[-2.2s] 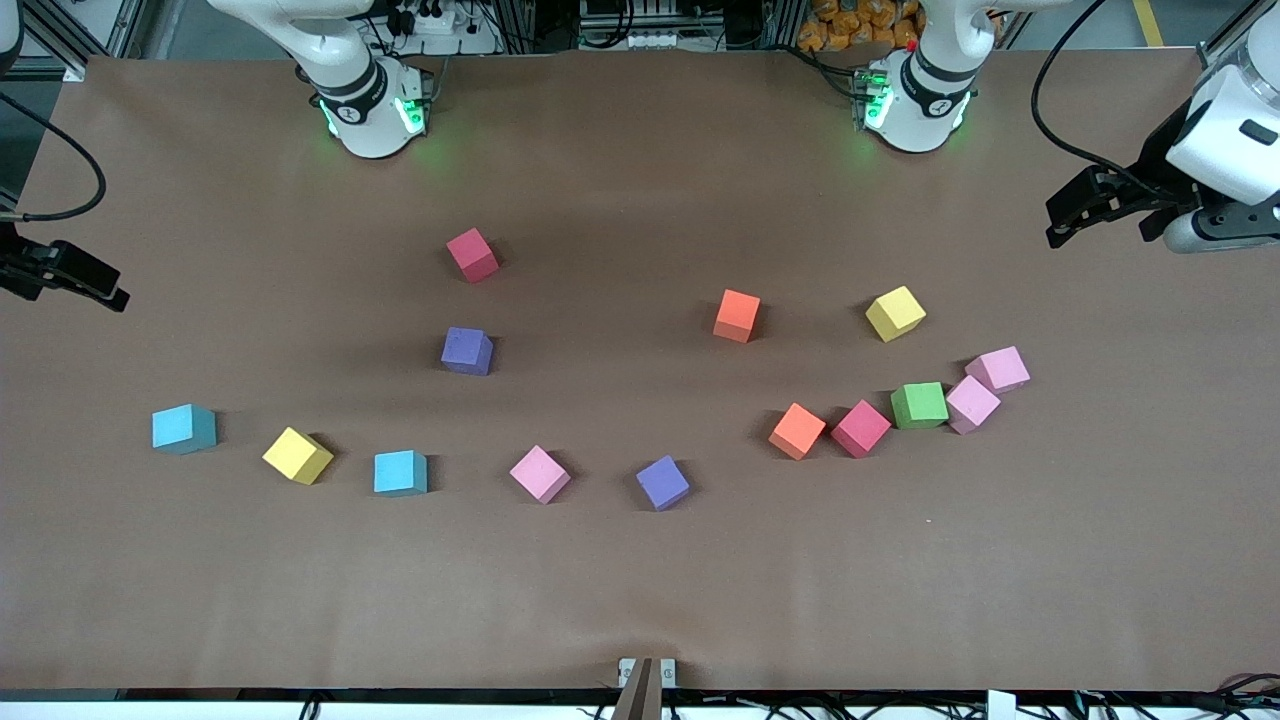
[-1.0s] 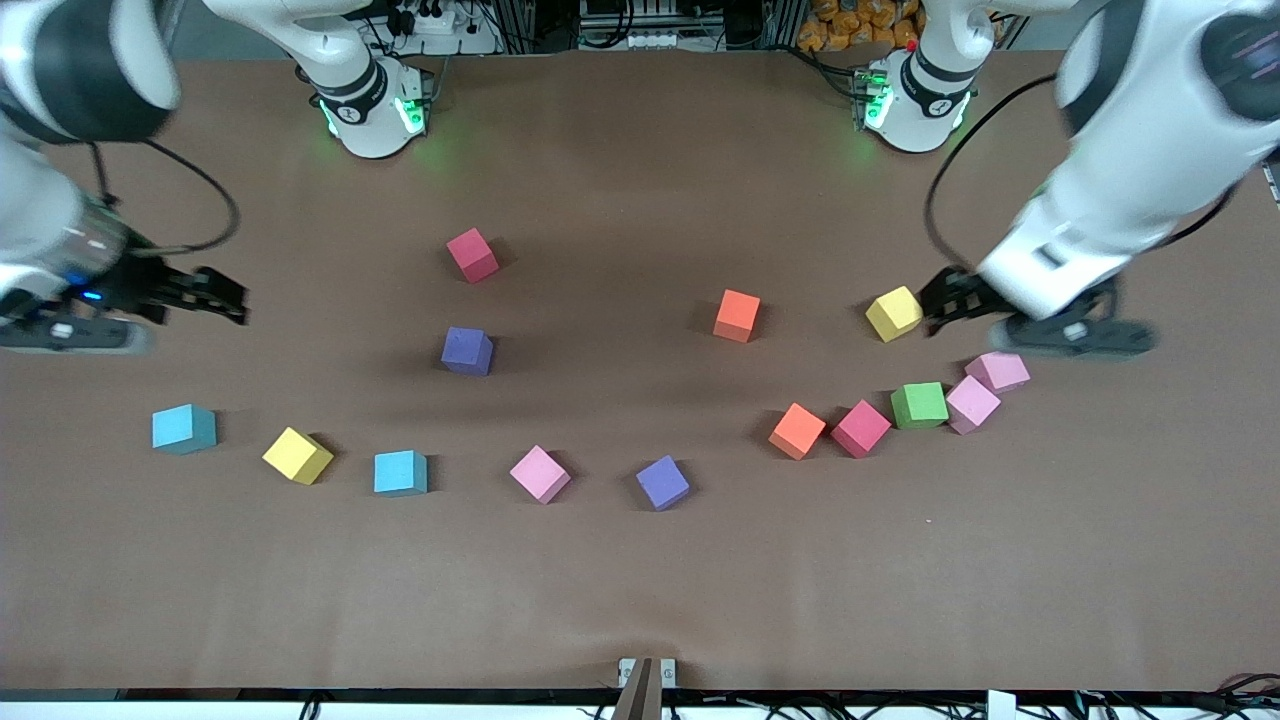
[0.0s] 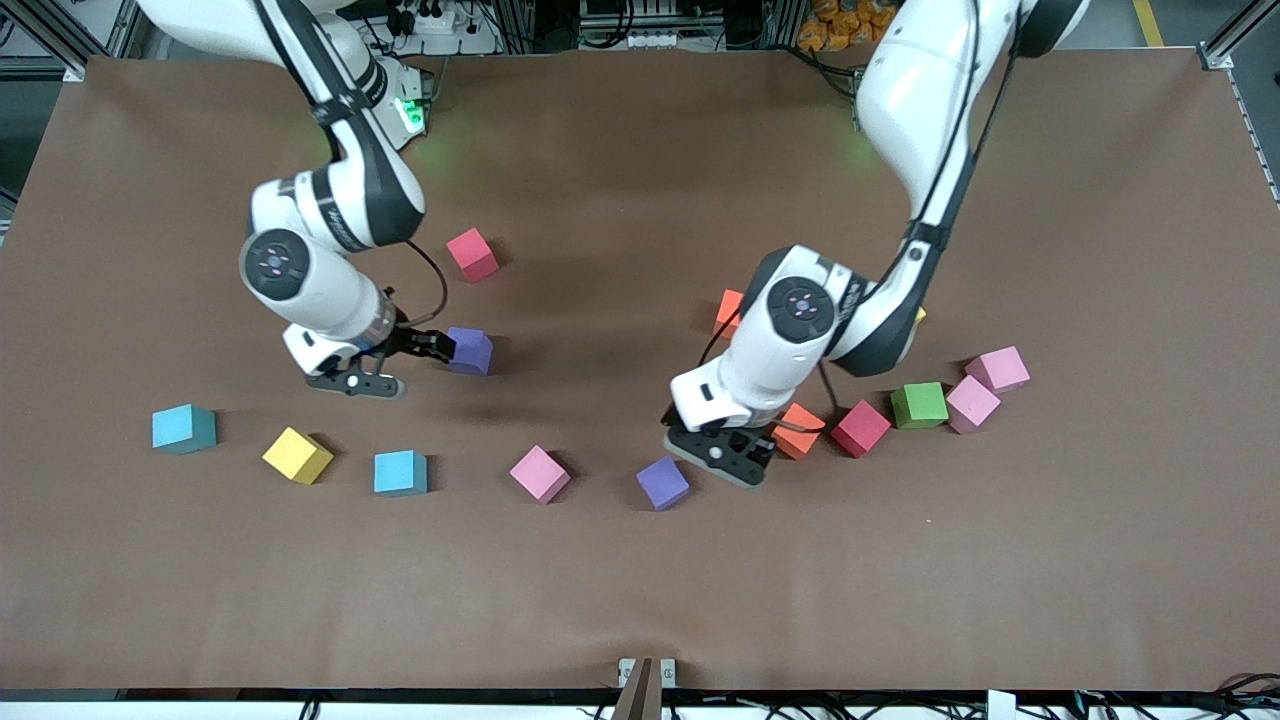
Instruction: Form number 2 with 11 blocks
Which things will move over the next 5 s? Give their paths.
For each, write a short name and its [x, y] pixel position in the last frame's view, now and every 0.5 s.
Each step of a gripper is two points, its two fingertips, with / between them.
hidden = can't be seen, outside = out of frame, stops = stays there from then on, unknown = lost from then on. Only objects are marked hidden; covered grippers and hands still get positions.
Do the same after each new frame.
purple block: [466, 350] [466, 350] [466, 350] [466, 350] [466, 350] [469, 349] [480, 321] [501, 286] [563, 228] [591, 192] [606, 194]
purple block: [662, 482] [662, 482] [662, 482] [662, 482] [662, 482] [662, 482] [657, 482] [658, 462] [684, 370] [766, 343] [862, 358]
robot's left gripper: [678, 443]/[732, 470] [658, 450]/[706, 483] [650, 455]/[694, 492] [649, 461]/[691, 499] [648, 464]/[688, 503] [639, 464]/[678, 502] [641, 475]/[665, 498] [639, 462]/[663, 486] [669, 360]/[691, 384] [756, 326]/[781, 348] [843, 352]/[873, 371]
robot's right gripper: [389, 351]/[443, 358] [422, 357]/[473, 364] [433, 355]/[484, 362] [435, 353]/[484, 359] [446, 353]/[486, 358] [451, 355]/[482, 359] [438, 341]/[473, 340] [492, 285]/[526, 272] [544, 233]/[571, 215] [585, 195]/[603, 174] [605, 209]/[613, 186]

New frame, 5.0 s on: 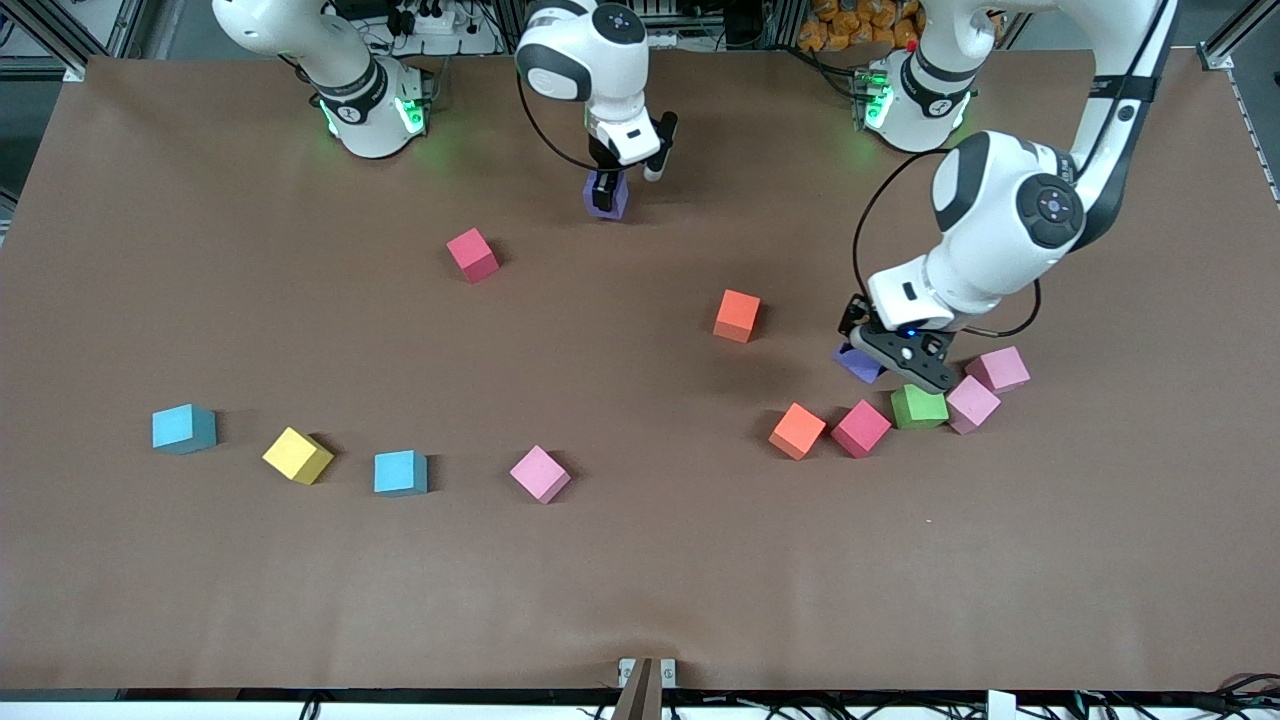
purple block: [606, 194] [616, 193] [626, 191] [634, 190] stops
purple block: [862, 358] [877, 358] [892, 358] [906, 358] [916, 358] [925, 357] [924, 352] [898, 338] hidden hidden [722, 254]
robot's left gripper: [843, 352]/[873, 371] [879, 355]/[909, 371] [879, 353]/[909, 369] [894, 351]/[924, 368] [908, 353]/[939, 370] [912, 355]/[944, 371] [911, 344]/[942, 361] [884, 329]/[913, 350] [847, 306]/[872, 329] [801, 290]/[823, 315] [736, 261]/[752, 288]
robot's right gripper: [605, 209]/[613, 186] [627, 207]/[632, 183] [636, 204]/[640, 182] [638, 206]/[642, 182] [638, 210]/[643, 181] [640, 212]/[646, 175] [642, 213]/[648, 176] [638, 209]/[645, 172] [599, 208]/[614, 169] [471, 269]/[516, 234] [351, 357]/[415, 343]

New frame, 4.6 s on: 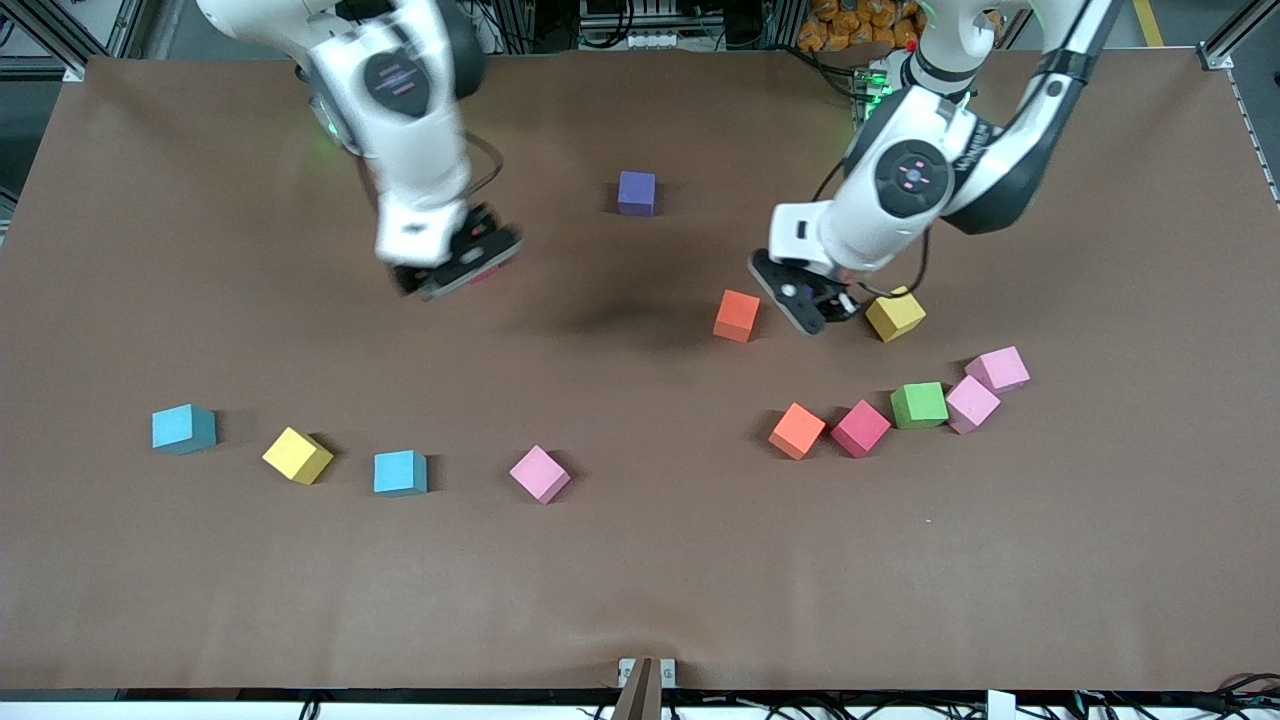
purple block: hidden [722, 254] [694, 232] [674, 218] [678, 214] [678, 214] [680, 210] [678, 207] [671, 203] stops
light blue block: [400, 472] [400, 472] [400, 472] [400, 472] [400, 472] [400, 472] [400, 472] [400, 477] [384, 464] [379, 442] [376, 420]
robot's left gripper: [788, 285]/[809, 310] [720, 250]/[736, 277] [686, 219]/[694, 246] [666, 206]/[670, 231] [670, 200]/[673, 225] [669, 200]/[672, 225] [671, 196]/[673, 221] [671, 192]/[673, 216] [663, 188]/[665, 212] stops
robot's right gripper: [430, 293]/[483, 261] [341, 381]/[405, 372] [362, 442]/[421, 442] [339, 468]/[396, 468] [354, 474]/[409, 474] [365, 474]/[418, 473] [382, 476]/[421, 475] [385, 480]/[418, 479] [368, 469]/[402, 468] [360, 444]/[395, 444] [361, 422]/[397, 421]

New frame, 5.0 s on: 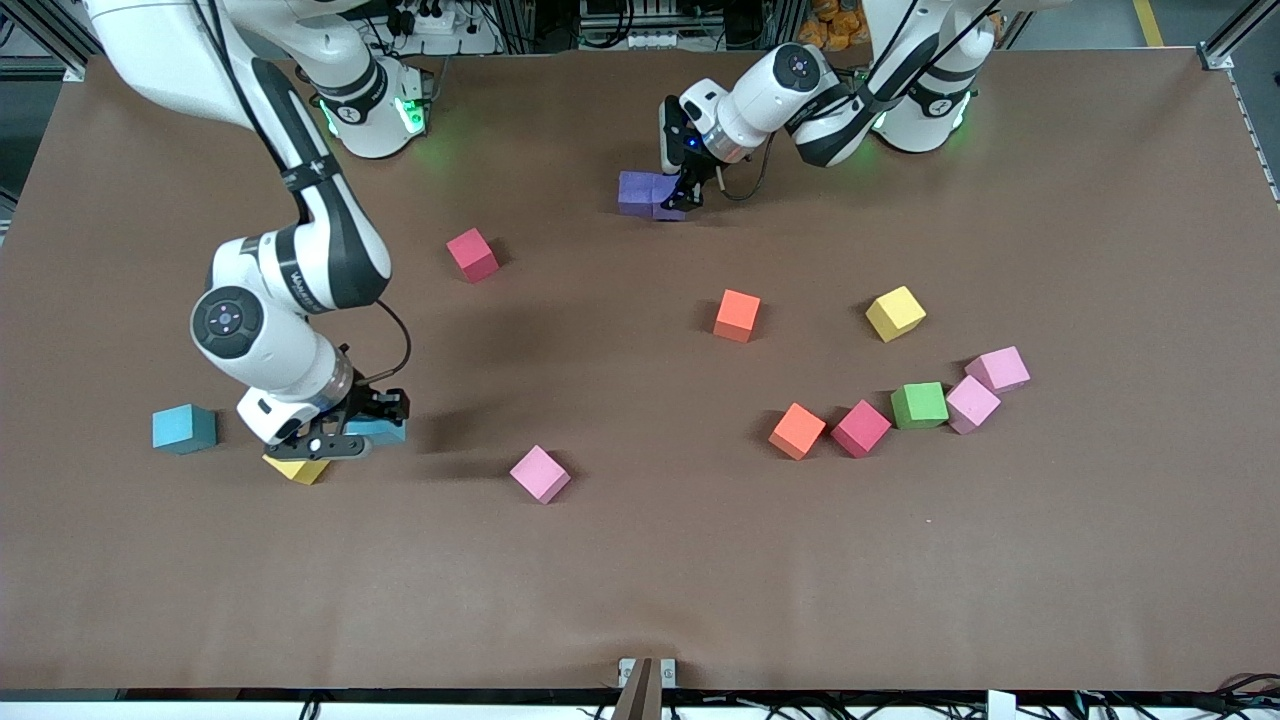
light blue block: [376, 420] [391, 399] [406, 378] [423, 351] [453, 300] [483, 249] [489, 242] [500, 235] [534, 211] [564, 204] [575, 201]
robot's left gripper: [662, 183]/[664, 207] [660, 180]/[662, 207] [662, 169]/[665, 212] [663, 169]/[666, 212] [651, 184]/[658, 227] [654, 231]/[668, 276] [663, 271]/[682, 317] [679, 303]/[701, 351] [695, 319]/[724, 367] [704, 309]/[743, 351] [713, 303]/[759, 337]
robot's right gripper: [361, 422]/[397, 421] [377, 395]/[413, 391] [383, 384]/[419, 379] [406, 351]/[442, 340] [458, 284]/[488, 263] [466, 253]/[490, 228] [471, 250]/[494, 225] [479, 245]/[501, 219] [520, 220]/[536, 193] [556, 219]/[566, 192] [584, 212]/[590, 186]

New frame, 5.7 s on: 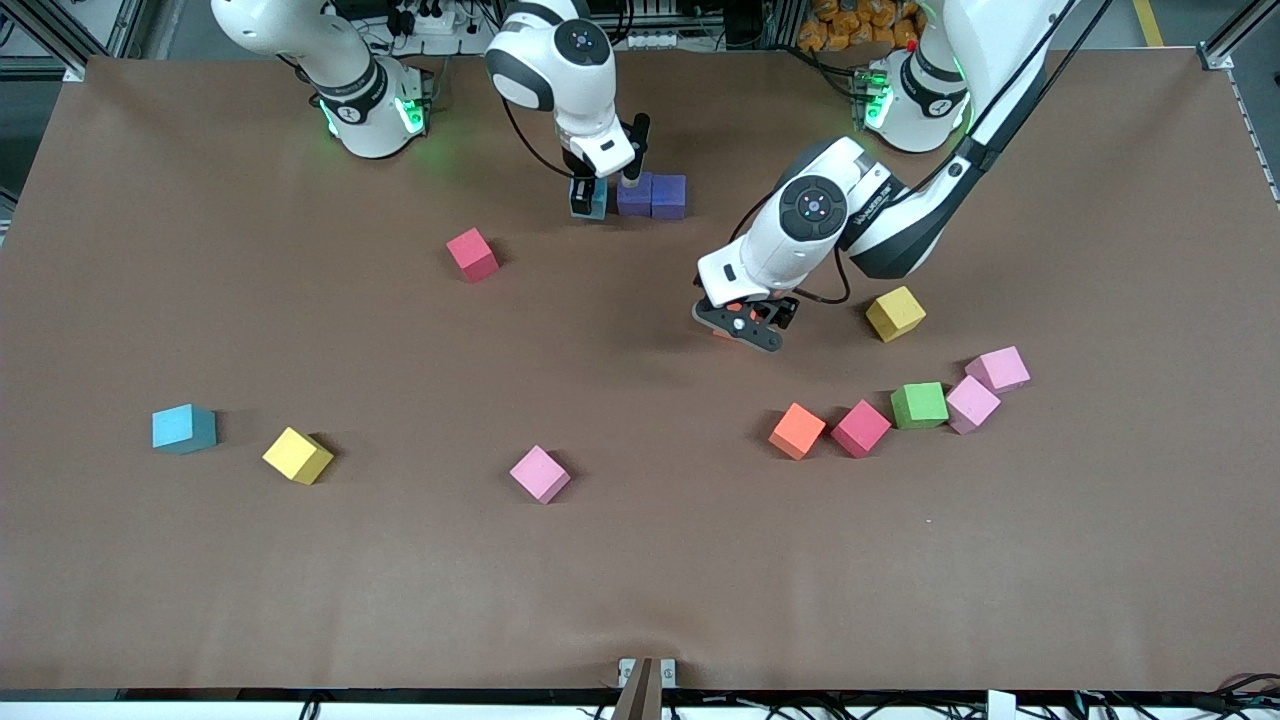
orange block: [736, 314] [736, 314] [736, 314] [736, 314] [736, 314] [737, 314] [739, 316] [742, 318] [739, 312] [721, 299] [692, 280]
robot's left gripper: [708, 298]/[758, 322] [705, 298]/[756, 313] [707, 300]/[759, 313] [710, 303]/[760, 315] [710, 304]/[760, 316] [714, 308]/[763, 319] [718, 310]/[757, 319] [723, 314]/[754, 320] [715, 319]/[747, 319] [691, 299]/[723, 296] [670, 278]/[702, 275]
robot's right gripper: [585, 211]/[590, 186] [591, 208]/[596, 183] [591, 209]/[596, 184] [594, 210]/[600, 185] [595, 209]/[601, 184] [595, 209]/[602, 182] [595, 208]/[603, 180] [597, 209]/[608, 174] [599, 210]/[611, 171] [597, 205]/[610, 166] [573, 193]/[589, 152]

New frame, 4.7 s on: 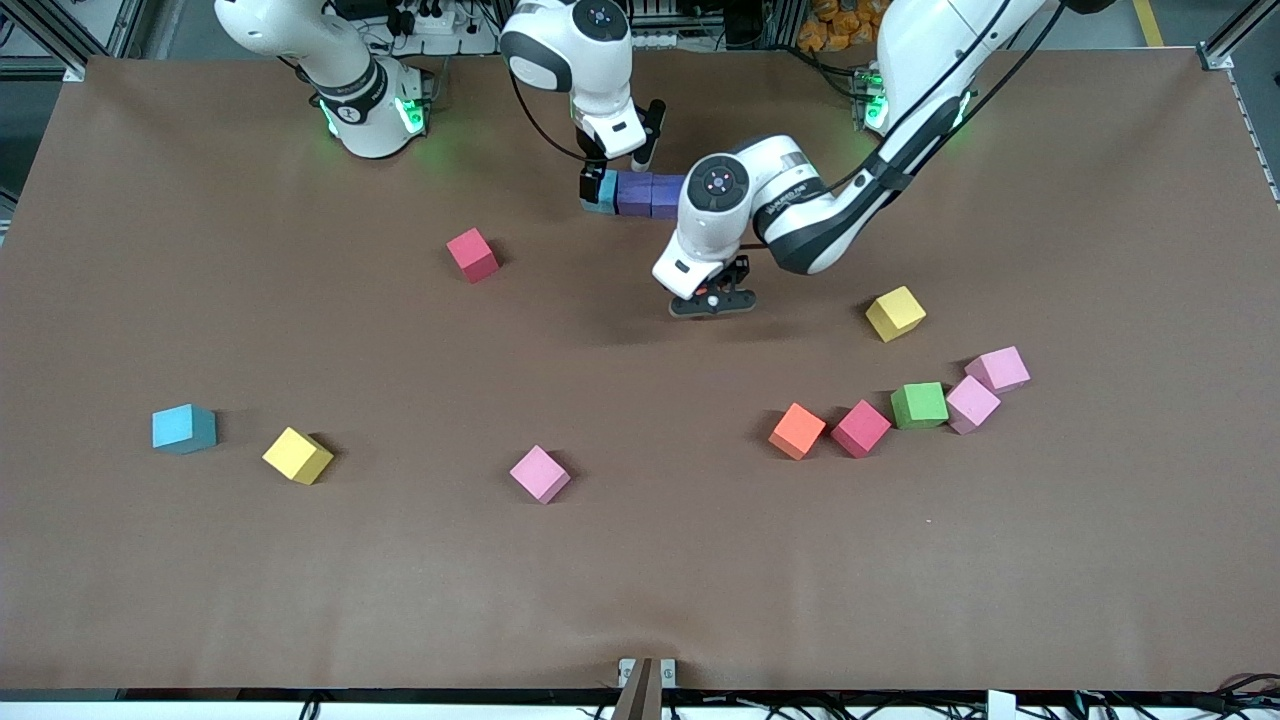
orange block: [710, 292] [679, 271] [671, 251] [665, 240] [664, 235] [664, 234] [664, 234] [664, 234] hidden [664, 234] [664, 234]
robot's left gripper: [683, 291]/[714, 288] [660, 264]/[692, 263] [654, 244]/[684, 245] [650, 233]/[680, 235] [649, 230]/[679, 232] [650, 229]/[679, 231] [643, 229]/[690, 232] [641, 232]/[688, 233] [635, 256]/[686, 254] [671, 311]/[725, 306] [721, 379]/[779, 386]
robot's right gripper: [592, 200]/[606, 160] [550, 181]/[571, 139] [489, 163]/[523, 120] [403, 207]/[459, 169] [386, 242]/[441, 211] [419, 251]/[467, 220] [441, 262]/[485, 232] [442, 264]/[485, 235] [445, 271]/[487, 242] stops

